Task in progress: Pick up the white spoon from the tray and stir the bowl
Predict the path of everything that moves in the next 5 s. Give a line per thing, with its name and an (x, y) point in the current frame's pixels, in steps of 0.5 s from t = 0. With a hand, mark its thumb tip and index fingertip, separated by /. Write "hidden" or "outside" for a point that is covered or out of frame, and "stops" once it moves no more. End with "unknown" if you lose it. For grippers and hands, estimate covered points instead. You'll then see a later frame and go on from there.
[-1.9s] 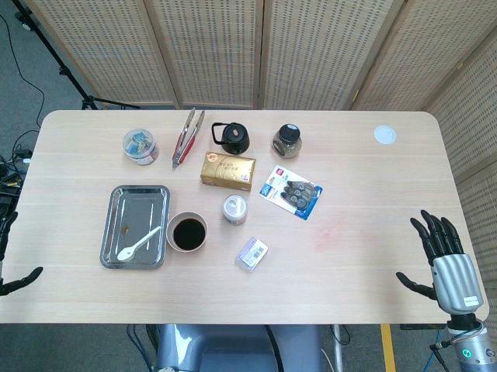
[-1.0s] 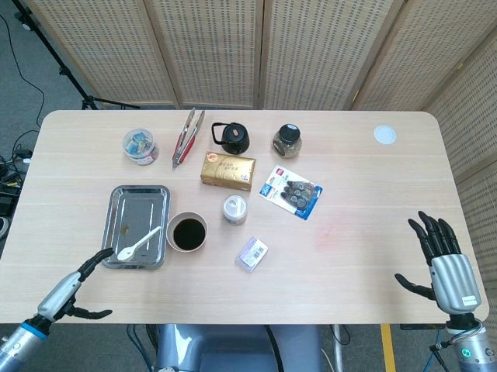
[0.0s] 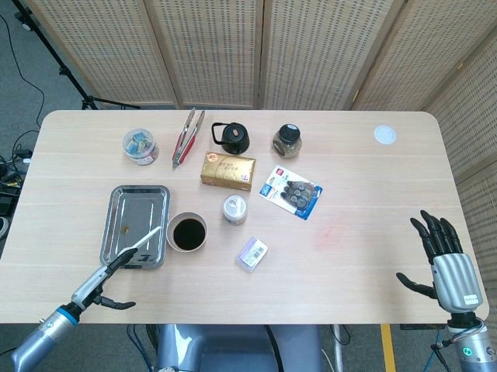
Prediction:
white plastic spoon: (137, 243) (137, 240) (137, 238) (137, 238) (137, 237) (137, 235) stops
left robot hand: (134, 303)/(137, 250) (130, 295)/(129, 247) (127, 288)/(123, 244) (125, 286)/(121, 241) (129, 290)/(127, 245) (128, 283)/(124, 241) (122, 268)/(115, 228) (114, 260)/(111, 215) (111, 241)/(107, 211) (123, 229)/(120, 212) (136, 229)/(137, 216)
right robot hand: (398, 274)/(412, 219) (398, 273)/(413, 218) (398, 273)/(413, 218) (398, 273)/(412, 218) (398, 273)/(412, 218) (399, 273)/(413, 218) (399, 273)/(412, 218) (398, 273)/(411, 218) (399, 273)/(414, 218) (402, 271)/(419, 216) (404, 270)/(423, 215)

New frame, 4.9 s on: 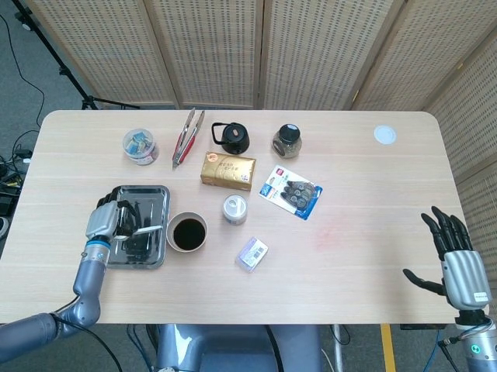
white plastic spoon: (136, 232) (136, 232) (136, 232) (136, 232) (136, 231) (136, 229) (135, 225) hidden (172, 224) (184, 224) (194, 225)
left robot hand: (135, 229)/(136, 215) (141, 229)/(142, 216) (146, 230)/(147, 218) (150, 230)/(151, 220) (152, 231)/(152, 222) (153, 231)/(153, 223) (152, 228)/(152, 221) (155, 220)/(156, 213) (173, 225)/(176, 218) (188, 226)/(190, 219) (198, 226)/(200, 219)

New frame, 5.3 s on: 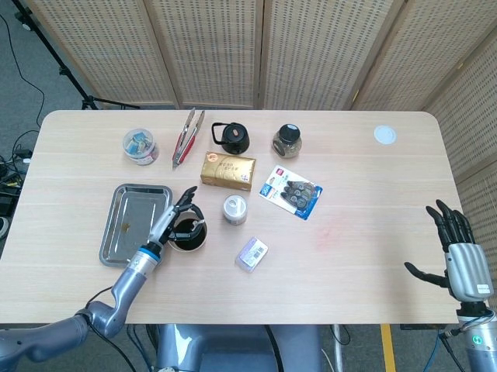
white plastic spoon: (197, 225) (203, 229) (202, 230) (196, 229) (203, 229) (203, 235) (197, 233) (201, 233) (196, 236) (192, 231) (197, 229)
left robot hand: (201, 225)/(203, 219) (208, 230)/(210, 224) (207, 232)/(208, 226) (200, 231)/(201, 225) (207, 231)/(209, 226) (207, 237)/(209, 232) (200, 235)/(202, 229) (204, 235)/(206, 229) (198, 239)/(200, 233) (195, 234)/(197, 229) (200, 237)/(201, 219)

